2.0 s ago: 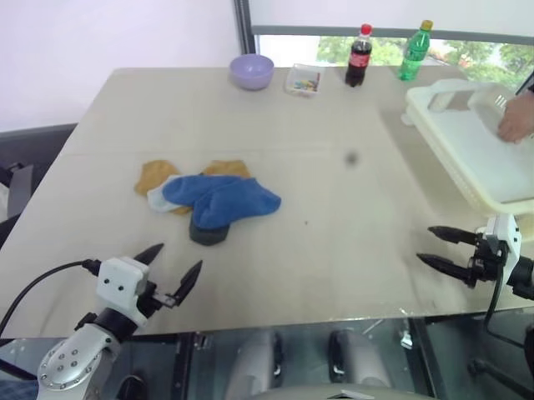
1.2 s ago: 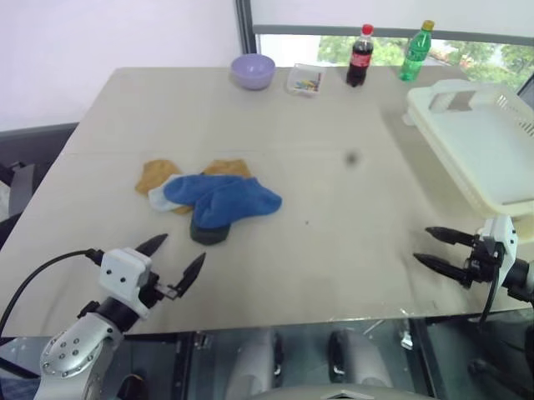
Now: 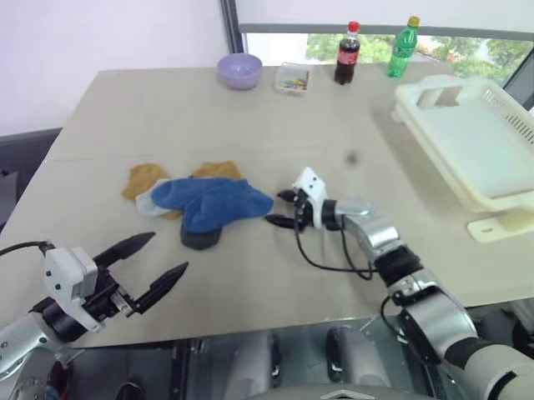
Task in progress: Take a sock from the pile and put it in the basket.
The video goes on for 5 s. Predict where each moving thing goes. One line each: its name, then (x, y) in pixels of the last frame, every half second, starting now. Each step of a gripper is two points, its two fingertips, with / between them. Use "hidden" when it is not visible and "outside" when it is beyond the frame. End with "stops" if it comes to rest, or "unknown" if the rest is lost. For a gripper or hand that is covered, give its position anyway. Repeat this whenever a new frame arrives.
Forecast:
blue sock: (225, 205) (220, 206) (253, 213) (309, 251) (332, 254) stops
left gripper: (156, 233)/(189, 262) (149, 235)/(183, 264) (171, 235)/(202, 266) (202, 237)/(228, 269) (207, 236)/(232, 270) (189, 222)/(216, 253) (172, 225)/(203, 253) (167, 227)/(199, 254) (164, 229)/(196, 256) (162, 232)/(194, 257) (157, 230)/(191, 254)
right gripper: (277, 194)/(264, 217) (261, 203)/(257, 211) (291, 212)/(289, 216) (350, 244)/(346, 254) (379, 237)/(371, 265) (321, 188)/(308, 221) (246, 186)/(231, 220) (229, 194)/(218, 217) (230, 197)/(222, 216) (230, 200)/(225, 216) (231, 205)/(229, 208)

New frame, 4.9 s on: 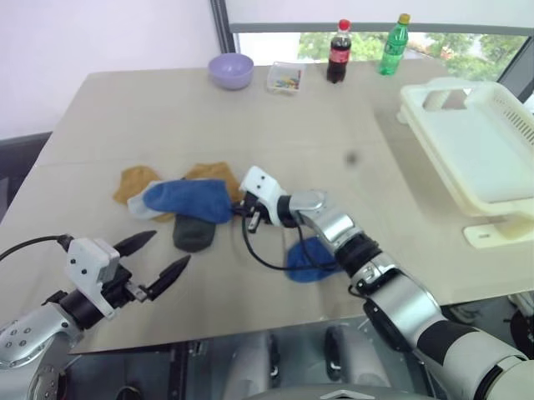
blue sock: (188, 199) (187, 198) (223, 202) (296, 205) (332, 206) (336, 206) (332, 203) (332, 204) (332, 205) (332, 206) (337, 206)
left gripper: (157, 231)/(191, 255) (155, 228)/(189, 252) (180, 223)/(211, 250) (245, 213)/(267, 242) (274, 195)/(295, 217) (287, 190)/(306, 207) (292, 195)/(298, 201) (294, 198)/(296, 201) (295, 199)/(297, 202) (296, 199)/(298, 202) (302, 198)/(303, 200)
right gripper: (232, 206)/(229, 209) (227, 202)/(225, 206) (264, 196)/(262, 200) (338, 205)/(336, 210) (378, 201)/(365, 216) (387, 198)/(366, 217) (380, 206)/(373, 213) (383, 204)/(373, 215) (377, 204)/(368, 213) (368, 205)/(364, 210) (368, 206)/(367, 210)

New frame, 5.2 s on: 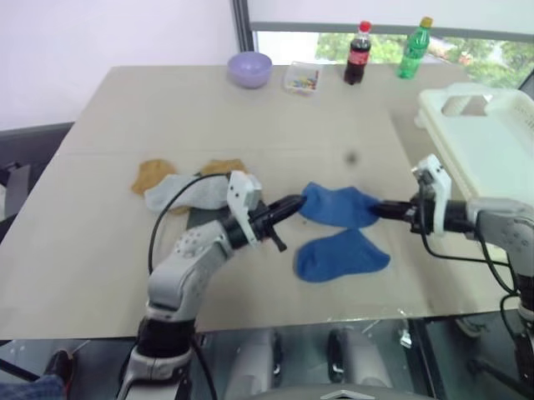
blue sock: (341, 255) (341, 255) (341, 255) (341, 255) (341, 255) (341, 255) (343, 255) (344, 255) (346, 255) (353, 254) (360, 252)
blue sock: (340, 207) (344, 241) (349, 252) (348, 252) (346, 252) (345, 252) (346, 252) (347, 252) (348, 252) (354, 251) (362, 249)
left gripper: (305, 197)/(306, 199) (303, 242)/(305, 245) (310, 258)/(312, 261) (307, 256)/(309, 260) (304, 255)/(306, 258) (303, 254)/(305, 258) (300, 256)/(309, 260) (296, 258)/(312, 263) (303, 259)/(317, 263) (331, 252)/(334, 256) (345, 230)/(345, 238)
right gripper: (371, 207)/(370, 210) (379, 233)/(377, 236) (383, 240)/(381, 243) (385, 241)/(382, 245) (387, 242)/(383, 248) (393, 238)/(385, 247) (376, 238)/(371, 252) (359, 239)/(356, 257) (348, 240)/(347, 260) stops

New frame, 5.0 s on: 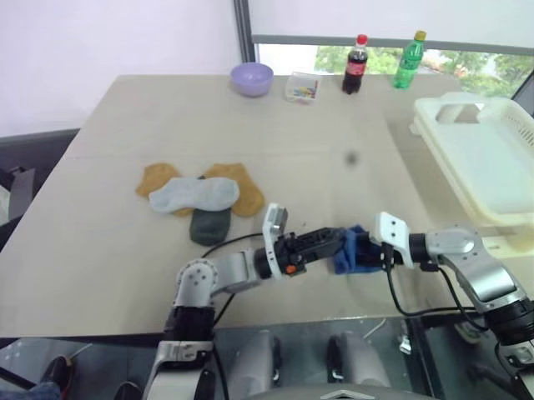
left gripper: (345, 230)/(345, 238) (356, 212)/(351, 223) (377, 201)/(373, 215) (375, 192)/(370, 204) (330, 197)/(323, 202) (313, 242)/(306, 248) (300, 252)/(297, 254) (320, 267)/(316, 266) (338, 258)/(335, 260) (351, 235)/(348, 239) (347, 252)/(342, 255)
right gripper: (346, 239)/(345, 259) (370, 229)/(367, 249) (393, 223)/(389, 242) (386, 229)/(382, 249) (388, 226)/(383, 246) (368, 241)/(364, 261) (375, 247)/(370, 265) stops

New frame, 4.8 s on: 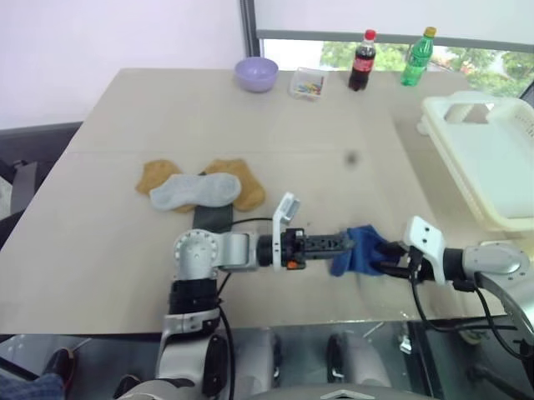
blue sock: (365, 252) (355, 252) (360, 251) (368, 251) (370, 251) (370, 250) (372, 249) (374, 249) stops
left gripper: (355, 243)/(350, 248) (335, 266)/(330, 266) (340, 255)/(337, 256) (357, 245)/(355, 248) (368, 251)/(365, 252) (375, 255)/(372, 257) (378, 257)/(376, 258) (381, 259)/(379, 260) stops
right gripper: (374, 248)/(370, 266) (373, 247)/(369, 265) (373, 247)/(369, 265) (373, 247)/(369, 265) (373, 247)/(369, 265) (374, 242)/(369, 262) (393, 224)/(383, 239) (385, 213)/(369, 238) (397, 224)/(378, 244) (402, 205)/(380, 222) (392, 228)/(370, 246)

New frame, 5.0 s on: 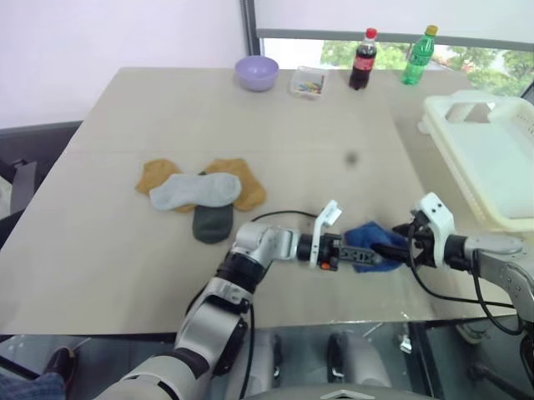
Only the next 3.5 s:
blue sock: (376, 249) (384, 249) (384, 231) (384, 212) (405, 184) (486, 144) (500, 168) (499, 172)
blue sock: (376, 246) (384, 247) (384, 228) (384, 209) (404, 182) (485, 141) (499, 165) (497, 166)
left gripper: (383, 259)/(380, 260) (383, 262)/(379, 258) (367, 240)/(368, 246) (351, 218)/(358, 233) (359, 193)/(370, 213) (393, 188)/(406, 209) (385, 193)/(396, 214) (379, 193)/(390, 213)
right gripper: (392, 228)/(370, 246) (384, 245)/(380, 249) (384, 226)/(380, 231) (383, 208)/(380, 212) (405, 182)/(402, 185) (489, 145)/(486, 149) (509, 156)/(506, 161) (514, 135)/(512, 144)

